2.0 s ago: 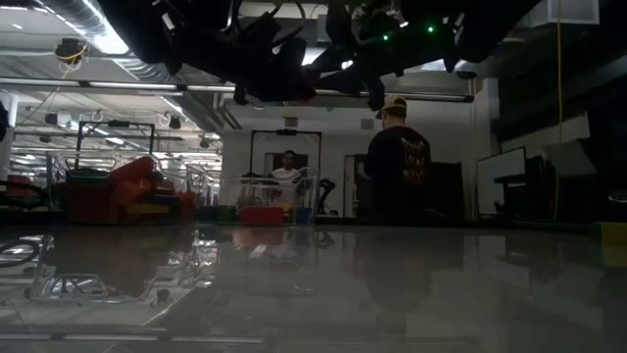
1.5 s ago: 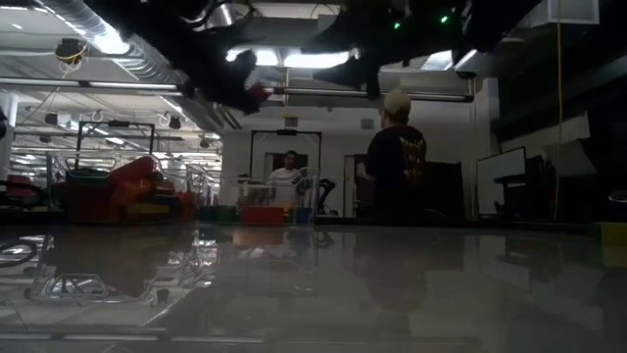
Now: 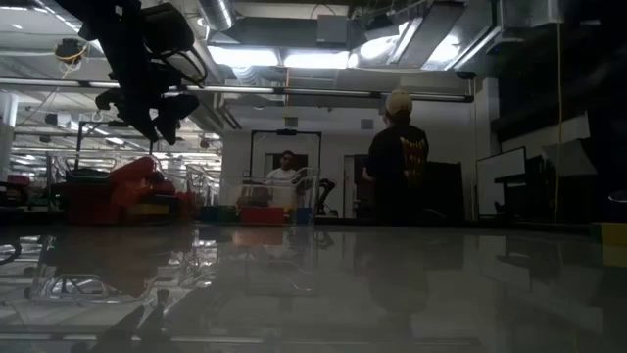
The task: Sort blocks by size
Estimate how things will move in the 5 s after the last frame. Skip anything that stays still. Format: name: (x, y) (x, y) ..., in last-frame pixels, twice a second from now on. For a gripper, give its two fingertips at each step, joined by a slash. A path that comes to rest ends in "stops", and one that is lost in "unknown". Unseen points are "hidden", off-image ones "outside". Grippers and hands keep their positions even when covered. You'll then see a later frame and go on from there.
small green block: hidden hidden hidden hidden hidden (303, 114) (291, 160) (304, 215) stops
robot's right gripper: outside outside outside outside (444, 191)/(447, 189) (304, 107)/(313, 113) (284, 132)/(296, 138) (320, 139)/(333, 144) (465, 116)/(468, 122) outside outside

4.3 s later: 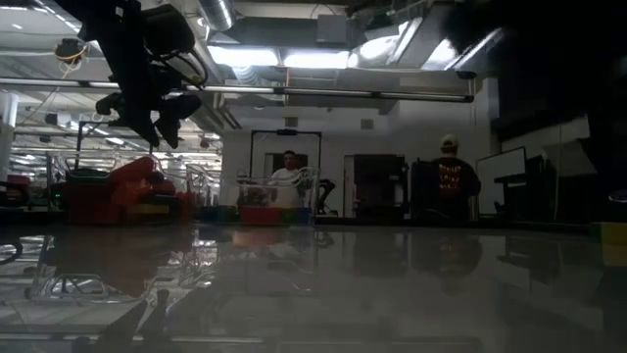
robot's left gripper: (159, 145)/(174, 147) (163, 144)/(178, 146) (166, 144)/(181, 145) (166, 144)/(181, 145) (166, 144)/(181, 145) (166, 144)/(181, 145) (166, 144)/(181, 145) (165, 144)/(180, 145) (180, 126)/(194, 124) (215, 106)/(225, 97) (223, 126)/(233, 118)
robot's right gripper: (603, 110)/(572, 115) outside outside outside outside (355, 196)/(355, 186) (293, 122)/(302, 122) (298, 127)/(312, 129) (382, 111)/(394, 117) (518, 128)/(532, 130) (625, 179)/outside

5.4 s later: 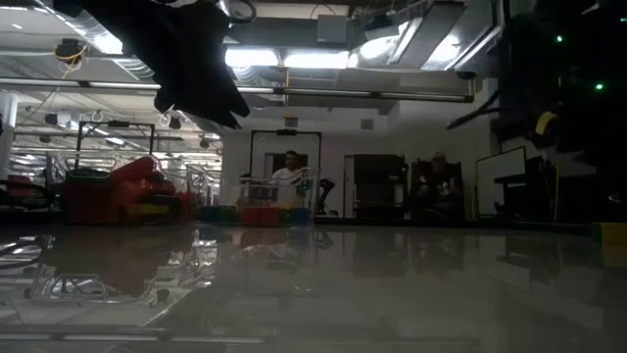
long yellow block: (617, 233) (617, 233) (617, 233) (615, 239) (613, 241) (534, 236) (427, 237) (427, 237) (427, 237) (427, 237) (414, 229)
robot's left gripper: (237, 123)/(247, 114) (237, 123)/(247, 114) (237, 123)/(247, 114) (236, 124)/(247, 115) (236, 124)/(247, 115) (237, 123)/(248, 113) (240, 121)/(251, 108) (247, 107)/(256, 92) stops
robot's right gripper: outside outside outside outside outside (499, 216)/(504, 217) (386, 157)/(389, 160) (381, 152)/(397, 172) (408, 206)/(426, 217) (412, 245)/(428, 248) (405, 238)/(413, 239)

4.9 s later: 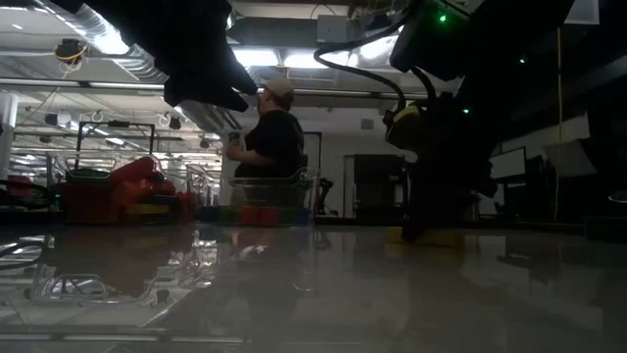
long yellow block: (425, 237) (368, 198) (320, 163) (310, 147) (307, 141) (307, 142) (307, 143) (304, 148) (253, 136) (190, 128) (152, 126)
robot's left gripper: (248, 107)/(256, 92) (248, 107)/(256, 91) (242, 110)/(257, 85) (259, 104)/(276, 76) (277, 130)/(297, 100) (278, 137)/(297, 108) (283, 150)/(303, 122) (296, 141)/(300, 135) (247, 138)/(251, 134) (170, 92)/(174, 91) (143, 112)/(156, 113)
robot's right gripper: (407, 239)/(415, 240) (334, 189)/(345, 198) (306, 150)/(315, 160) (294, 128)/(299, 137) (293, 125)/(297, 132) (292, 123)/(295, 129) (292, 124)/(295, 129) (294, 128)/(298, 134) (301, 117)/(309, 128) (371, 139)/(377, 152) (493, 199)/(488, 200)

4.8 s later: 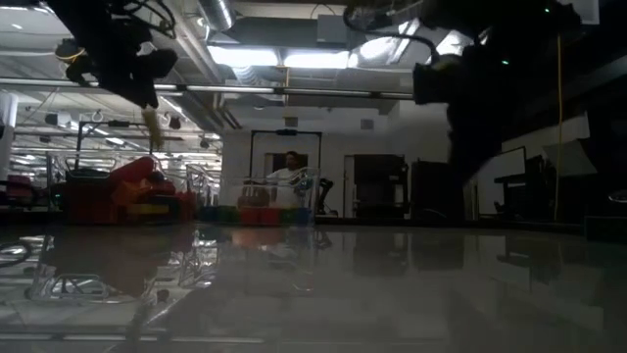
robot's left gripper: (148, 104)/(156, 104) (148, 128)/(163, 130) (152, 144)/(166, 147) stops
robot's right gripper: (445, 183)/(447, 187) (563, 186)/(547, 184) outside outside outside outside outside outside outside outside outside

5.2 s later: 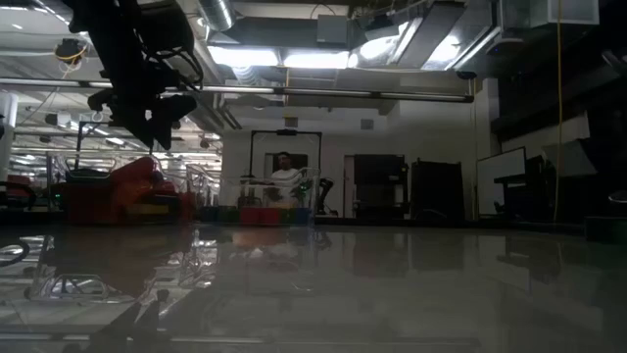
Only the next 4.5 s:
long green block: hidden (554, 188) (452, 152) (414, 97) (377, 43) (339, 12) (312, 16) (306, 18) (302, 16) (267, 39)
robot's left gripper: (153, 144)/(168, 147) (197, 139)/(209, 133) (271, 63)/(255, 55) (320, 23)/(301, 29) (328, 13)/(311, 16) outside outside outside outside (291, 9)/(285, 8)
robot's right gripper: outside (557, 188)/(570, 200) (456, 147)/(464, 168) (382, 25)/(379, 73) outside/(367, 47) outside/(316, 8) outside/(309, 23) outside/(310, 24) outside/(305, 38) outside/(376, 7)

